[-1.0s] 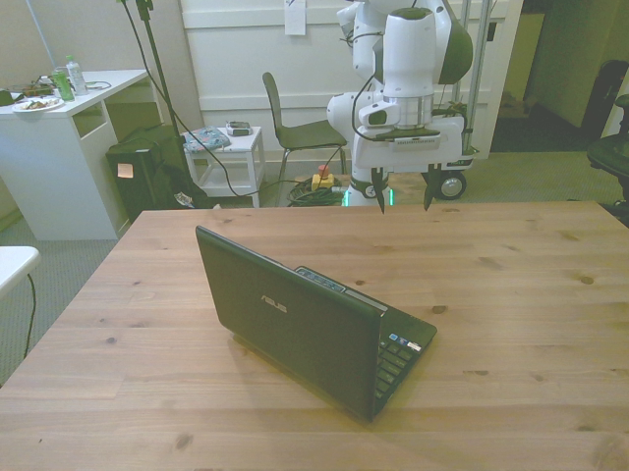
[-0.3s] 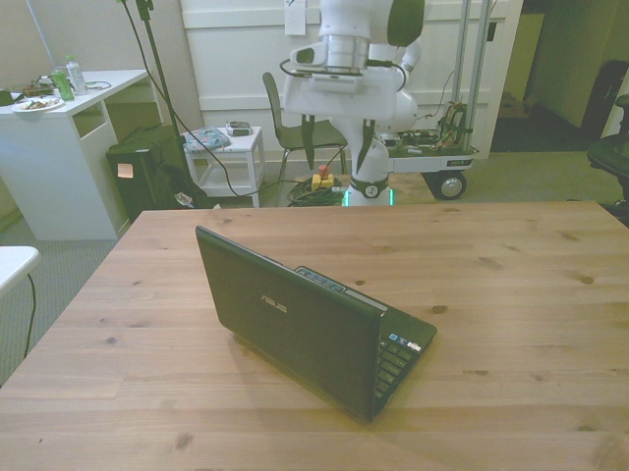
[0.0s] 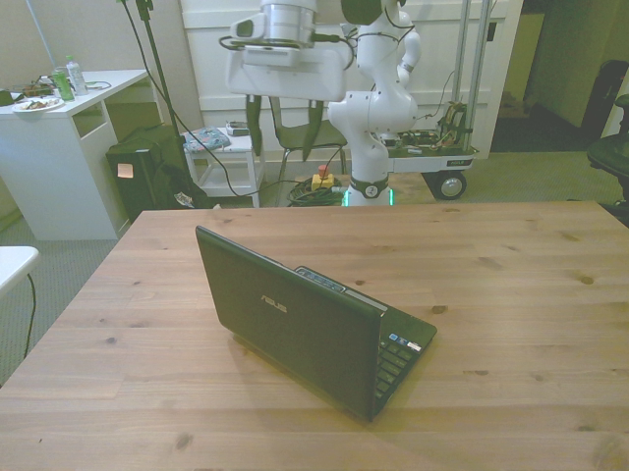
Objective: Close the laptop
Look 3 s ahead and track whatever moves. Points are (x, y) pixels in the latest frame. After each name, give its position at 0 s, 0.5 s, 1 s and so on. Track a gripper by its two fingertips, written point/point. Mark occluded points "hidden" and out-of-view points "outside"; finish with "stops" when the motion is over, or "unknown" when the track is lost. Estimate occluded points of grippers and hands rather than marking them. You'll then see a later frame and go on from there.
black ASUS laptop: (311, 324) (311, 324) (311, 324) (311, 324) (316, 322) (325, 320) (332, 318)
robot gripper: (258, 156)/(304, 161) (170, 171)/(212, 181) (133, 202)/(181, 212) (143, 232)/(192, 243) (190, 254)/(228, 264) (257, 276)/(277, 282) (311, 293)/(317, 295)

